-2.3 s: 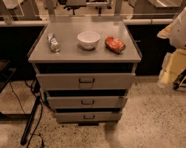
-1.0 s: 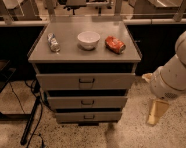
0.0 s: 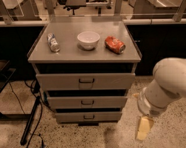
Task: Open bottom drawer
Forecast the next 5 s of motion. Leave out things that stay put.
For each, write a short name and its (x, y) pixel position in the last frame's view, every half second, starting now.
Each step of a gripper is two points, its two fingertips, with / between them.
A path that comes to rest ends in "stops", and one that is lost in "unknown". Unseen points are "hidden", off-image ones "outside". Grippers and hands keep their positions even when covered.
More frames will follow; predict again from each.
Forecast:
robot gripper with yellow fingers: (133, 95)/(138, 141) (125, 102)/(130, 143) (124, 105)/(128, 144) (120, 111)/(123, 147) (118, 113)/(120, 147) (115, 115)/(116, 147) (112, 116)/(109, 143) (110, 118)/(107, 145) (108, 119)/(103, 146) (108, 118)/(102, 145) (108, 119)/(102, 144)

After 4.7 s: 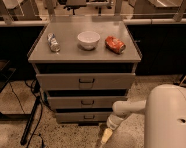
robot gripper with yellow fingers: (108, 118)/(102, 144) (107, 118)/(102, 143) (106, 116)/(101, 139) (106, 116)/(101, 138) (106, 115)/(101, 136) (105, 115)/(100, 135) (103, 114)/(98, 133) (102, 112)/(97, 131) stops

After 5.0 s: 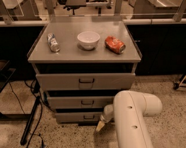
gray drawer with black handle: (89, 116) (89, 118) (89, 119) (89, 121) (89, 121) (89, 121) (89, 121) (89, 121) (89, 122) (89, 124) (89, 126)
robot gripper with yellow fingers: (101, 112)/(97, 131) (102, 114)/(98, 134) (103, 116)/(99, 136) (108, 122)/(104, 146) (105, 119)/(101, 142) (104, 117)/(100, 138) (103, 116)/(99, 135) (103, 118)/(99, 137) (103, 119)/(99, 137) (106, 123)/(102, 141) (108, 127)/(104, 145)

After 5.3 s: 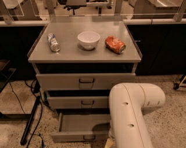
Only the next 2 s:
robot gripper with yellow fingers: (110, 130)/(106, 147) (109, 128)/(105, 147) (108, 128)/(103, 147) (109, 132)/(105, 147) (111, 135)/(107, 147)

